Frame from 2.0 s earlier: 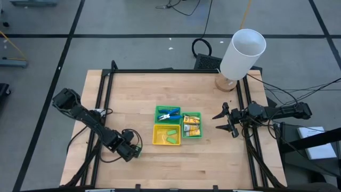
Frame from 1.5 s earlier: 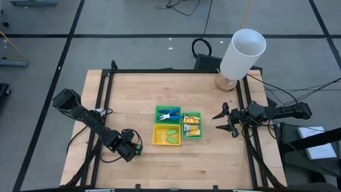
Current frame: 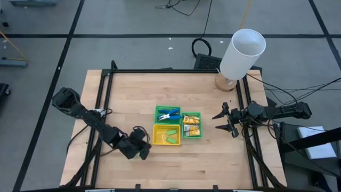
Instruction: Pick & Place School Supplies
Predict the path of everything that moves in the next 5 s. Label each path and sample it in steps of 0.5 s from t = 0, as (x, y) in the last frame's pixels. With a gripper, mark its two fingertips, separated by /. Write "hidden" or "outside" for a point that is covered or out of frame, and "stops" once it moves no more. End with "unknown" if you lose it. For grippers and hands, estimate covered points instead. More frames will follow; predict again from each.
green eraser: hidden hidden hidden hidden (141, 146) (142, 144) (142, 142) (143, 137) (143, 131) (143, 124) (149, 125)
robot's left gripper: (151, 145)/(152, 147) (168, 152)/(168, 155) (147, 147)/(149, 151) (131, 145)/(137, 151) (133, 145)/(138, 149) (136, 145)/(139, 148) (137, 145)/(139, 147) (141, 138)/(143, 140) (144, 128)/(146, 130) (142, 124)/(143, 125) (145, 122)/(145, 124)

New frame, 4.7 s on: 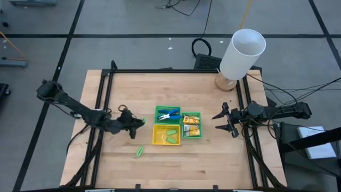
green eraser: (143, 121) (153, 127) (162, 133) (166, 134) (165, 133) stops
robot's left gripper: (144, 122)/(145, 123) (148, 125)/(148, 127) (164, 133)/(164, 136) (165, 134)/(165, 137) (165, 134)/(166, 136) (166, 134)/(167, 136) (166, 135)/(167, 138) (166, 134)/(168, 140) (160, 155)/(159, 160) (146, 165)/(148, 168) (140, 152)/(143, 154)

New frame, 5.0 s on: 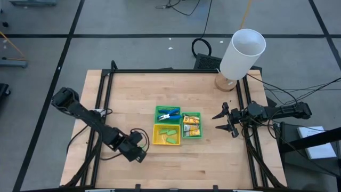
green eraser: (140, 151) hidden hidden hidden hidden hidden hidden (144, 144) (146, 144) hidden hidden
robot's left gripper: (140, 152)/(143, 154) (145, 147)/(147, 150) (139, 150)/(144, 155) (135, 149)/(141, 153) (138, 151)/(142, 154) (138, 151)/(142, 153) (139, 150)/(141, 151) (143, 144)/(144, 145) (146, 145)/(149, 148) (145, 149)/(149, 153) (141, 145)/(146, 149)

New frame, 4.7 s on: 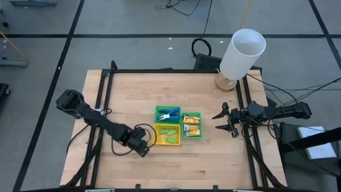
robot's left gripper: (139, 144)/(144, 149) (139, 143)/(145, 147) (140, 141)/(144, 144) (138, 140)/(141, 141) (137, 133)/(138, 134) (143, 130)/(144, 131) (160, 127)/(161, 128) (172, 129)/(173, 130) (154, 116)/(154, 119) (154, 118)/(153, 120) (136, 105)/(136, 107)

